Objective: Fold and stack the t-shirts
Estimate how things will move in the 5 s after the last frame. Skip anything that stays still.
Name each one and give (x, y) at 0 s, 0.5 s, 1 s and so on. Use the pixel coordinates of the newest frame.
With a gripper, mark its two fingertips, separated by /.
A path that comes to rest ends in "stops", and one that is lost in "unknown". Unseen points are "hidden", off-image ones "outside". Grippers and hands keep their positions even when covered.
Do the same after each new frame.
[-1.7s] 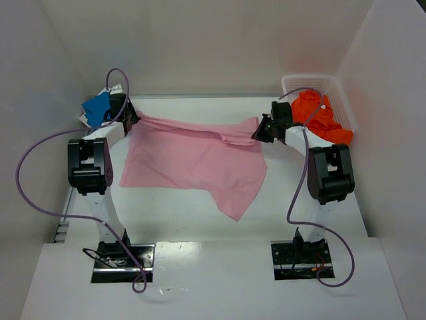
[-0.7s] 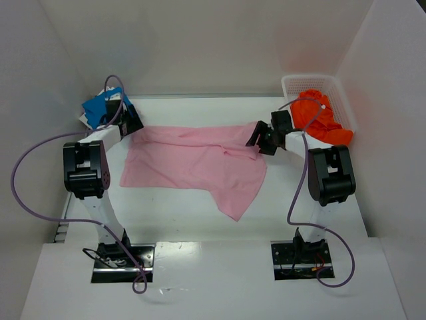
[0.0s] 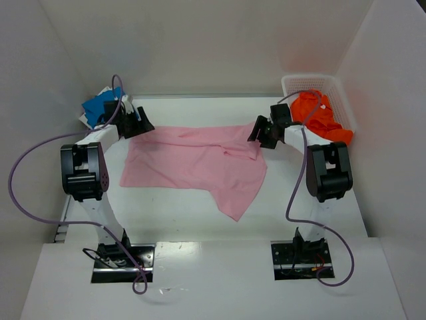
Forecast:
pink t-shirt: (198, 163) (199, 163) (200, 163) (205, 163) (212, 163) stops
robot's left gripper: (140, 133)/(154, 128) (142, 135)/(156, 131) (142, 135)/(157, 131) (142, 135)/(157, 131) (141, 136)/(157, 132) (143, 132)/(158, 128) (150, 130)/(163, 128) (155, 131)/(156, 131) (154, 131)/(154, 131) stops
robot's right gripper: (248, 140)/(260, 145) (257, 160)/(267, 164) (265, 167)/(266, 167) (273, 166)/(273, 166) (283, 162)/(283, 162) (266, 145)/(274, 148) (262, 145)/(270, 148) (262, 146)/(270, 149) (262, 146)/(270, 149) (261, 149)/(272, 153) (266, 152)/(266, 152)

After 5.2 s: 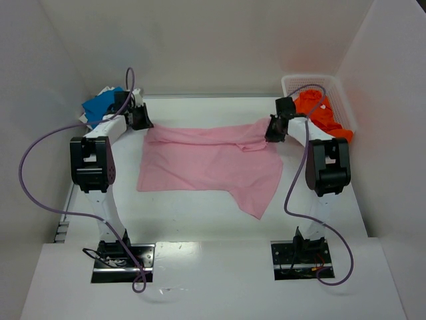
pink t-shirt: (215, 163) (216, 145) (214, 146) (210, 142) (212, 150) (212, 153) stops
robot's left gripper: (152, 126)/(152, 126) (147, 99)/(147, 99) (147, 99)/(147, 99) (146, 92)/(146, 92) (148, 115)/(148, 115) (148, 127)/(148, 127) (146, 132)/(146, 132) (146, 132)/(146, 132) (145, 122)/(158, 120) (168, 117)/(180, 117) (168, 124)/(180, 123)
robot's right gripper: (267, 140)/(267, 140) (276, 91)/(276, 91) (270, 102)/(270, 102) (265, 96)/(265, 96) (266, 115)/(266, 115) (262, 134)/(262, 134) (260, 139)/(260, 139) (259, 141)/(262, 142) (256, 120)/(269, 125) (258, 121)/(268, 124) (264, 121)/(264, 121)

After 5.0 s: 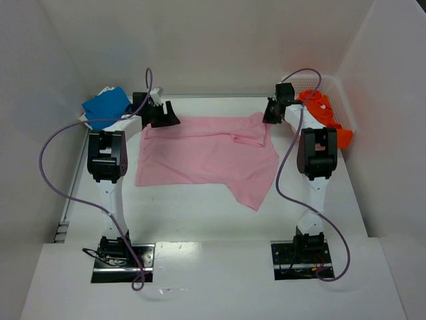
robot's left gripper: (168, 124)/(180, 122) (167, 123)/(179, 121) (166, 125)/(179, 123) (165, 125)/(178, 123) (164, 125)/(177, 122) (164, 125)/(177, 122) (164, 125)/(177, 122) (164, 125)/(177, 122) (164, 125)/(177, 123) (165, 131)/(171, 130) (159, 134)/(167, 133)
robot's right gripper: (264, 121)/(264, 121) (264, 137)/(264, 137) (267, 132)/(268, 132) (267, 117)/(272, 119) (260, 138)/(268, 142) (257, 140)/(258, 140) (258, 143)/(258, 143) (256, 144)/(264, 148) (255, 114)/(260, 116) (239, 129)/(244, 131) (232, 136)/(239, 138)

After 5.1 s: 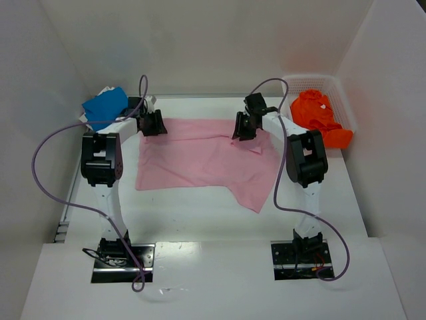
robot's left gripper: (158, 134)/(167, 132) (152, 135)/(163, 133) (140, 136)/(151, 133) (140, 134)/(150, 131) (145, 132)/(154, 130) (145, 134)/(153, 132) (145, 136)/(150, 135) (145, 133)/(146, 132) (141, 138)/(145, 137) (136, 135)/(145, 132) (142, 134)/(147, 133)
robot's right gripper: (232, 138)/(239, 140) (228, 141)/(237, 142) (233, 144)/(233, 144) (231, 145)/(231, 145) (229, 146)/(233, 147) (228, 145)/(235, 146) stops

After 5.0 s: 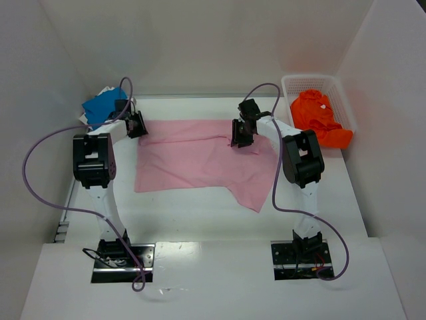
robot's left gripper: (142, 134)/(147, 133) (141, 129)/(146, 128) (142, 127)/(148, 125) (143, 124)/(152, 120) (142, 124)/(149, 120) (141, 124)/(152, 119) (140, 126)/(155, 122) (121, 133)/(139, 124) (126, 170)/(143, 155) (128, 171)/(144, 156) (133, 174)/(148, 160)
robot's right gripper: (231, 146)/(238, 147) (232, 146)/(239, 146) (233, 146)/(240, 146) (233, 145)/(240, 146) (235, 146)/(242, 146) (236, 145)/(244, 146) (253, 133)/(268, 137) (261, 150)/(280, 156) (259, 163)/(278, 173) (261, 173)/(278, 186) (258, 182)/(274, 196)

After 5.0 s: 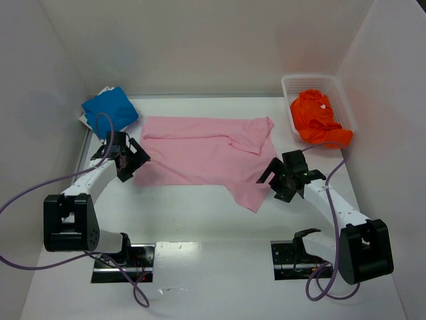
pink t-shirt: (210, 155) (210, 155) (210, 155) (210, 155) (210, 155) (211, 155) (211, 155) (211, 152) (210, 143) (209, 139) (208, 139)
robot's left gripper: (133, 174)/(148, 160) (132, 175)/(148, 161) (130, 173)/(146, 159) (132, 177)/(146, 163) (134, 185)/(145, 171) (134, 185)/(141, 176) (136, 182)/(136, 182) (134, 166)/(134, 166) (137, 144)/(137, 144) (139, 134)/(139, 134) (139, 137)/(139, 137)
robot's right gripper: (258, 182)/(274, 196) (257, 189)/(271, 199) (257, 190)/(263, 194) (262, 192)/(262, 192) (263, 191)/(263, 191) (263, 191)/(263, 191) (264, 190)/(264, 190) (267, 179)/(267, 179) (270, 154)/(270, 154) (267, 139)/(267, 139) (264, 138)/(264, 138)

